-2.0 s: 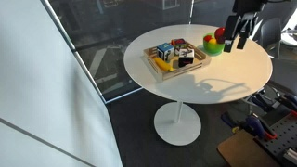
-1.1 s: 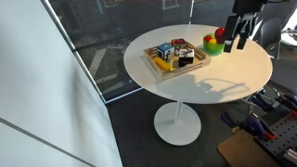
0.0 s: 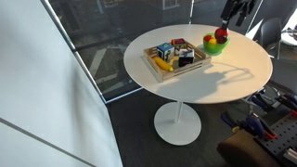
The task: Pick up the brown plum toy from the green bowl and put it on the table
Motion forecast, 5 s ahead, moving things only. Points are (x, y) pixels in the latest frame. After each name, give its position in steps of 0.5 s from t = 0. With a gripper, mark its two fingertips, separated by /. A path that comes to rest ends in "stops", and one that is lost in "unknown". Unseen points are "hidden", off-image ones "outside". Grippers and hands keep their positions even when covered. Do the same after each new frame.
gripper: (238, 27)/(224, 31) (238, 24)/(224, 27) (237, 26)/(222, 29) (235, 29)/(219, 33) (233, 32)/(218, 36) (232, 33)/(217, 37) (230, 36)/(218, 39) (226, 35)/(222, 36) (225, 29)/(224, 30) (230, 28)/(220, 31) (235, 32)/(220, 36)

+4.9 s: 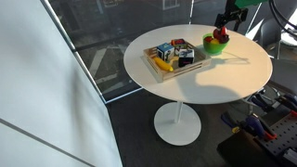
dark brown plum toy: (224, 39) (224, 39) (224, 39) (224, 39) (225, 37) (227, 33) (227, 36) (228, 46) (227, 53) (227, 57) (226, 59)
gripper: (235, 31)/(220, 35) (237, 34)/(222, 38) (236, 35)/(222, 39) (233, 36)/(220, 39) (230, 37)/(221, 39) (232, 32)/(223, 35) (232, 35)/(222, 38) (234, 46)/(225, 49) (232, 52)/(223, 55) (231, 56)/(223, 59) (233, 60)/(224, 63)

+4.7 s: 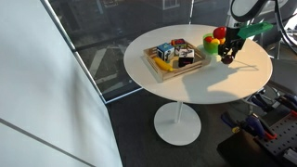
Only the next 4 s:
dark brown plum toy: (227, 59) (226, 58) (225, 58) (224, 56) stops
gripper: (232, 58)/(223, 62) (233, 60)/(224, 64) (236, 58)/(222, 62) (235, 55)/(222, 60) (239, 51)/(225, 56) (247, 45)/(232, 51) (254, 34)/(237, 40) (256, 23)/(239, 29) (254, 20)/(237, 26)

